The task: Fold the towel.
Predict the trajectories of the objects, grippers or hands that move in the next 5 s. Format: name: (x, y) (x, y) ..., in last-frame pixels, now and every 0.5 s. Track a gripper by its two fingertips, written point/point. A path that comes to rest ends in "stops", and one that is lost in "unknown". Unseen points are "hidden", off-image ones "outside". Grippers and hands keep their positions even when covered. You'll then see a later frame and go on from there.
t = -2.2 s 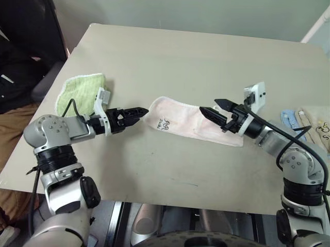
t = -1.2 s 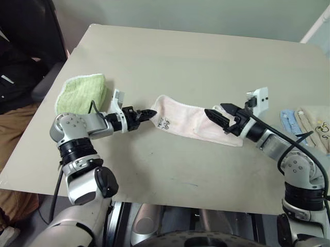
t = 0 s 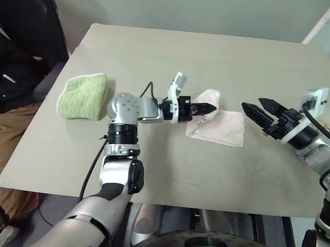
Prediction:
pale pink towel: (216, 121) (220, 124) stops
left gripper: (217, 108)/(215, 109) (234, 119)/(232, 121) (247, 124)/(242, 125) (249, 120)/(239, 122) (233, 114)/(227, 116) (218, 108)/(215, 110) (219, 112)/(217, 113) (220, 122)/(218, 123) (219, 125)/(216, 119) (205, 119)/(198, 111) (203, 119)/(192, 119)
right gripper: (242, 103)/(258, 99) (248, 103)/(266, 100) (250, 102)/(269, 100) (250, 101)/(269, 100) (236, 105)/(248, 105) (223, 109)/(226, 109) (226, 108)/(228, 107) (225, 115)/(227, 115) (226, 115)/(234, 113) (236, 113)/(249, 110) (242, 117)/(255, 114)

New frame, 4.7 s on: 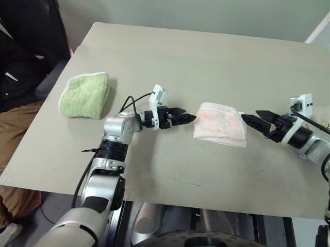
pale pink towel: (220, 125) (222, 125) (225, 127) (231, 129) (236, 130) (231, 117) (192, 66) (113, 29) (81, 45) (71, 61) (74, 77)
left gripper: (196, 117)/(186, 111) (207, 120)/(195, 125) (217, 119)/(206, 130) (225, 125)/(216, 134) (224, 130)/(221, 133) (223, 111)/(220, 113) (188, 58)/(185, 60) (113, 19)/(111, 23) (77, 30)/(76, 36) (65, 49)/(65, 54) (74, 73)/(74, 77)
right gripper: (241, 115)/(255, 111) (242, 119)/(255, 116) (246, 124)/(259, 121) (248, 125)/(262, 123) (250, 126)/(265, 125) (251, 122)/(265, 121) (244, 114)/(258, 114) (234, 110)/(246, 108) (227, 112)/(239, 108) (222, 114)/(233, 109) (223, 115)/(234, 109)

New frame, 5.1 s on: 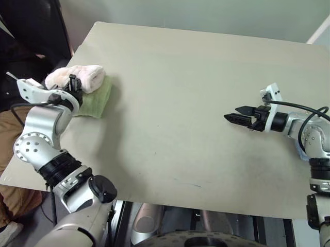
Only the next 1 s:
pale pink towel: (75, 80) (71, 87) (68, 90)
left gripper: (77, 78)/(76, 82) (75, 93)/(74, 97) (84, 91)/(81, 104)

